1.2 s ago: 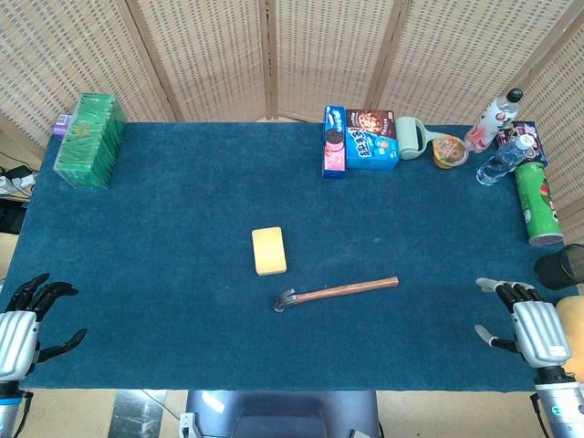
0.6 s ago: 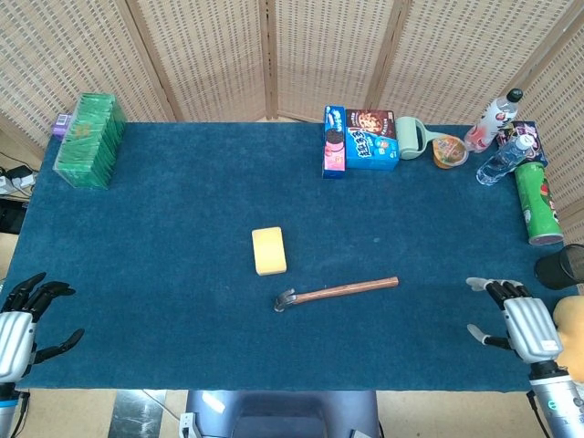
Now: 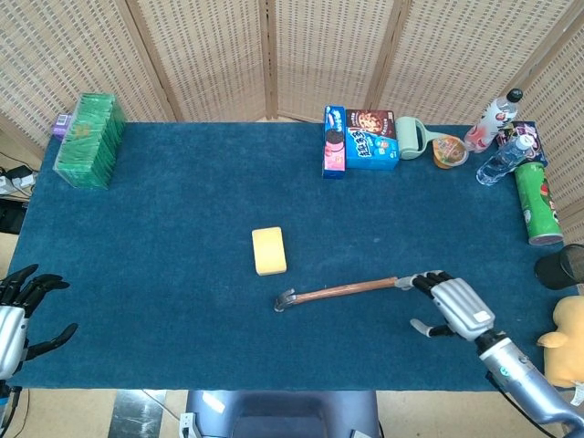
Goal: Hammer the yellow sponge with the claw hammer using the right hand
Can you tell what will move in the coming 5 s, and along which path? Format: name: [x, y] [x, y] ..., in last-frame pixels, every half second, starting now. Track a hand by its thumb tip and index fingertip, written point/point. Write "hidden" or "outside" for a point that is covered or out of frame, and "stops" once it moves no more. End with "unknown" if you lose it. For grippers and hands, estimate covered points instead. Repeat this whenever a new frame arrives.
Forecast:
claw hammer with wooden handle: [334, 292] [334, 292] [334, 292] [334, 292] [335, 294] [339, 297] [340, 293] [330, 264] [320, 246] [316, 248] [320, 263]
left hand: [77, 324]/[69, 285] [72, 319]/[64, 280] [73, 314]/[66, 275] [71, 310]/[64, 272] [62, 310]/[53, 272] [47, 311]/[36, 273] [49, 312]/[38, 273] [58, 312]/[49, 273] [66, 313]/[58, 274] [67, 315]/[58, 276] [61, 316]/[52, 277]
right hand: [411, 321]/[396, 284] [369, 317]/[347, 285] [355, 306]/[335, 277] [348, 307]/[329, 280] [339, 309]/[324, 284] [327, 302]/[320, 284] [325, 299]/[321, 280] [323, 271]/[327, 255] [319, 253]/[326, 239] [313, 254]/[318, 240] [307, 266]/[306, 249]

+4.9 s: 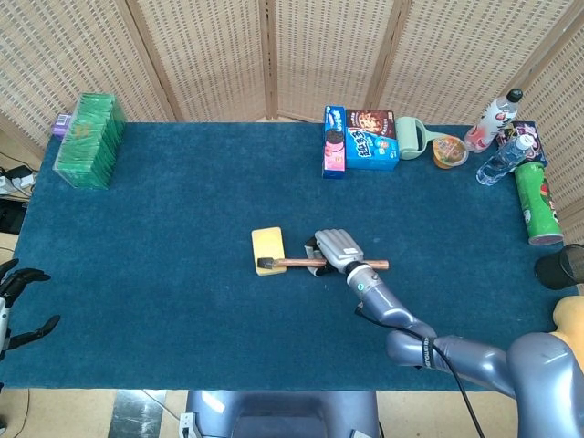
claw hammer with wooden handle: [321, 263] [316, 263] [303, 255] [306, 242] [311, 241] [325, 259] [340, 258] [353, 259] [368, 264] [367, 260] [367, 255]
left hand: [59, 317]/[50, 277] [67, 315]/[57, 276] [70, 315]/[62, 276] [72, 314]/[64, 275] [72, 314]/[64, 275] [68, 313]/[60, 274] [70, 314]/[63, 274] [72, 315]/[65, 275] [73, 316]/[66, 276] [73, 315]/[65, 276] [70, 315]/[60, 276]
right hand: [308, 266]/[308, 249] [300, 266]/[302, 249] [300, 262]/[306, 247] [301, 250]/[309, 237] [303, 247]/[310, 233] [311, 262]/[313, 246] [324, 261]/[326, 244] [337, 262]/[339, 246] [352, 268]/[352, 250] [352, 269]/[343, 214] [372, 260]/[369, 227]

